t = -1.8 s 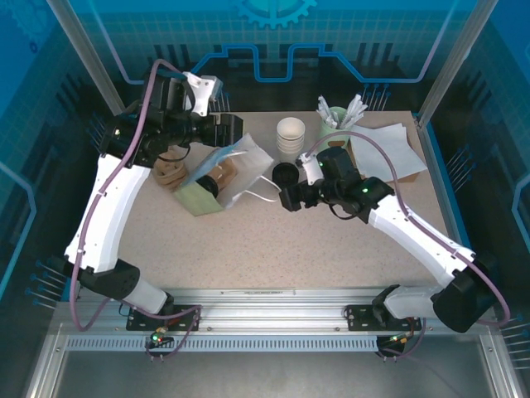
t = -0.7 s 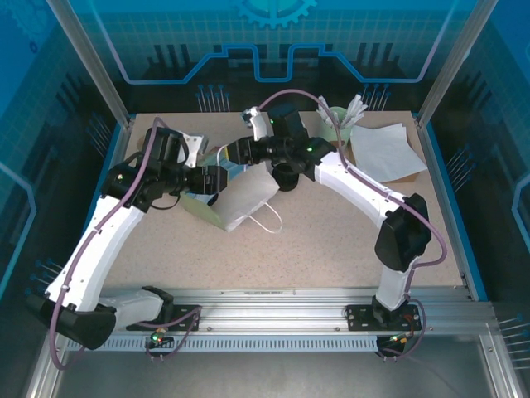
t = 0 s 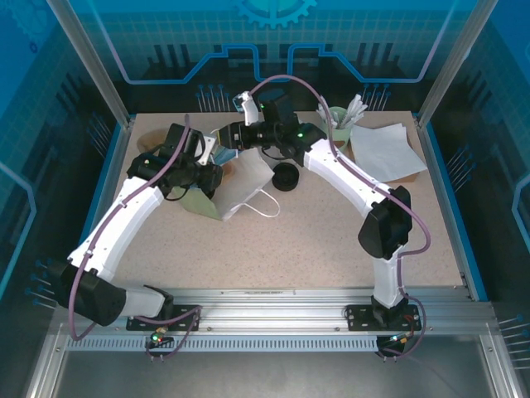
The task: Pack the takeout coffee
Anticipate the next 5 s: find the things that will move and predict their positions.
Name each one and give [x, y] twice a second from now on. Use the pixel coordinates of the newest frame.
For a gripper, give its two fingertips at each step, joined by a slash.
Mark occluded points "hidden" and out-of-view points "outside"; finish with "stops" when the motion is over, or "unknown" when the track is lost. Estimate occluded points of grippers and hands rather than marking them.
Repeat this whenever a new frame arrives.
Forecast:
patterned paper bag: [223, 176] [224, 176] [233, 178] [238, 177] [243, 175] stops
coffee cup with black lid: [205, 189] [209, 191] [221, 196] hidden hidden hidden hidden hidden hidden hidden hidden
brown pulp cup carrier: [215, 179] [219, 180] [234, 186] [238, 185] [243, 185] stops
paper-wrapped straw: [345, 120] [345, 120] [345, 120] hidden hidden [345, 120] [345, 120] [344, 120] [344, 120] [334, 97] [317, 86]
robot's left gripper: [207, 173]/[218, 176] [211, 170]/[214, 171] [219, 167]/[221, 167] [211, 160]/[215, 160] [207, 155]/[222, 155] [208, 136]/[226, 137] [239, 132]/[257, 135] [241, 133]/[258, 136] [241, 133]/[259, 136] [237, 136]/[254, 139] [198, 135]/[217, 135]
robot's right gripper: [217, 138]/[223, 136] [219, 140]/[231, 137] [241, 140]/[262, 128] [262, 145]/[284, 134] [271, 146]/[293, 134] [331, 111]/[357, 109] [327, 103]/[343, 102] [329, 107]/[340, 106] [337, 108]/[337, 108] [356, 84]/[356, 84] [326, 87]/[326, 87]

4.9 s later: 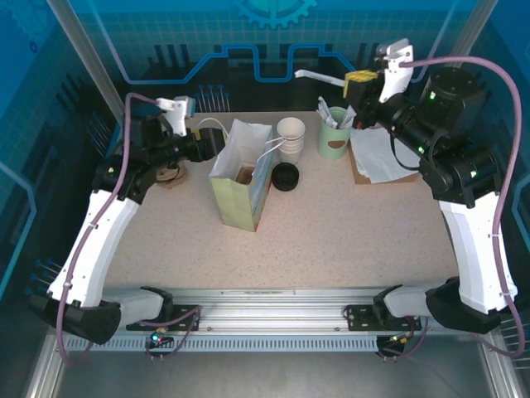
paper-wrapped straw: [326, 79] [282, 115] [254, 145] [252, 166] [251, 174] stops
white paper napkin: [386, 153] [386, 153] [386, 153] [386, 153] [386, 153] [386, 153] [385, 152] [384, 152] [385, 150] [387, 141] [390, 126]
robot's left gripper: [205, 134]/[224, 134] [193, 141]/[213, 141] [193, 145]/[213, 145] [215, 147]/[232, 149] [249, 144]/[266, 149] [254, 142]/[271, 149] [236, 147]/[256, 151] [220, 154]/[241, 157] stops
robot's right gripper: [347, 78]/[347, 78] [273, 117]/[273, 117] [250, 128]/[252, 126] [285, 121]/[301, 113] [371, 143]/[392, 146] [371, 158]/[393, 163] [369, 161]/[388, 164] [374, 161]/[383, 163] [379, 155]/[384, 156] [386, 147]/[387, 147] [389, 135]/[390, 135]

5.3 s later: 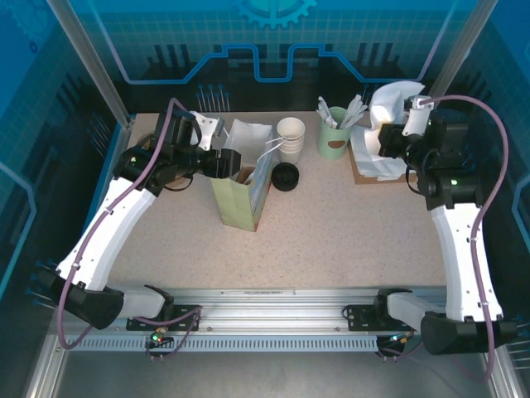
white paper napkin: [393, 118] [297, 123] [237, 130] [230, 139] [223, 148] [223, 153] [229, 155] [234, 157] stops
robot's left gripper: [217, 156]/[238, 160] [196, 152]/[218, 154] [180, 156]/[204, 157] [178, 157]/[202, 157] [193, 152]/[213, 153] [185, 159]/[206, 157] [206, 155]/[207, 154] [230, 153]/[230, 153] [241, 149]/[247, 151] [178, 146]/[207, 147] [147, 196]/[175, 185]
robot's right gripper: [384, 127]/[385, 127] [290, 129]/[292, 128] [231, 143]/[232, 142] [229, 150]/[234, 148] [227, 148]/[240, 143] [236, 142]/[250, 133] [241, 151]/[256, 142] [262, 148]/[278, 140] [268, 152]/[284, 145] [314, 163]/[345, 153] [360, 194]/[392, 193]

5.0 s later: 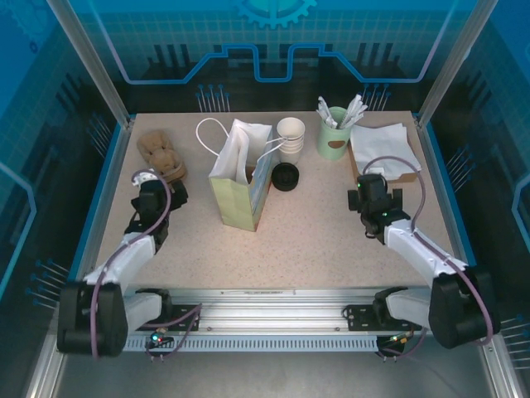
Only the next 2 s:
robot's left gripper: [147, 196]/[174, 184] [167, 187]/[194, 183] stops
robot's right gripper: [360, 193]/[392, 193] [361, 190]/[391, 190] [352, 189]/[381, 186] [342, 191]/[369, 187] [343, 189]/[370, 185]

